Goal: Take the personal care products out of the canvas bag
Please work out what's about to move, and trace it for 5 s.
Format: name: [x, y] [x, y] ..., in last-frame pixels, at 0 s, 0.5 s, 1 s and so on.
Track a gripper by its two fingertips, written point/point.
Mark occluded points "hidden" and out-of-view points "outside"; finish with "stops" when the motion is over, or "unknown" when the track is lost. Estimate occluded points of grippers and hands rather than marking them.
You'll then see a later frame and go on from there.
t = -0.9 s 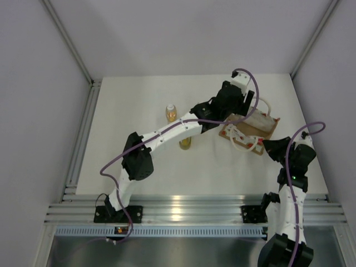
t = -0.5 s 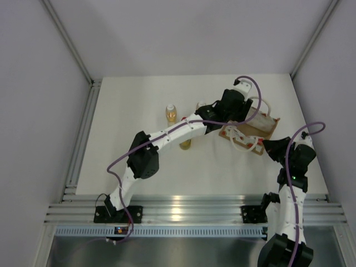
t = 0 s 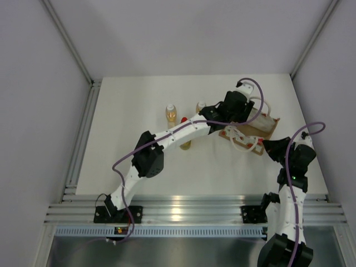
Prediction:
clear bottle with dark cap: hidden hidden hidden hidden hidden hidden hidden hidden [222, 96] [200, 96] [151, 105]
robot's left gripper: [234, 109]/[246, 114] [234, 109]/[247, 115] [234, 111]/[246, 117] [234, 111]/[244, 115] [233, 111]/[243, 115] [234, 110]/[243, 114] [234, 107]/[244, 111] [234, 95]/[245, 99] [227, 85]/[238, 88] [195, 77]/[208, 79] [132, 93]/[145, 90]
robot's right gripper: [265, 141]/[265, 141] [265, 141]/[265, 141] [265, 141]/[265, 141] [265, 141]/[266, 141] [265, 141]/[265, 142] [265, 140]/[266, 142] [262, 139]/[268, 147] [258, 138]/[265, 148] [260, 130]/[269, 139] [265, 125]/[276, 135] [273, 123]/[287, 133]

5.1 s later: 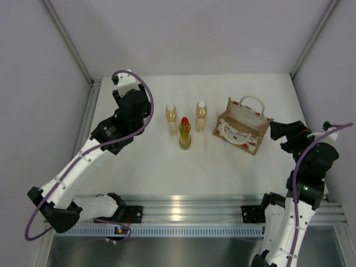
clear bottle with dark cap: [140, 107] [145, 138] [153, 152] hidden [164, 146] stops
robot's left gripper: [130, 100]/[142, 97] [136, 131]/[147, 129] [147, 145]/[158, 145] [153, 144]/[164, 143] [156, 141]/[169, 140] [147, 133]/[168, 130] [114, 138]/[136, 132] [96, 147]/[118, 139] [91, 150]/[112, 140] [114, 148]/[135, 148] [103, 146]/[125, 142]
robot's right gripper: [273, 122]/[286, 132] [253, 118]/[270, 120] [257, 126]/[277, 127] [257, 128]/[276, 129] [258, 127]/[278, 130] [259, 128]/[281, 130] [267, 130]/[291, 133] [265, 137]/[290, 137] stops

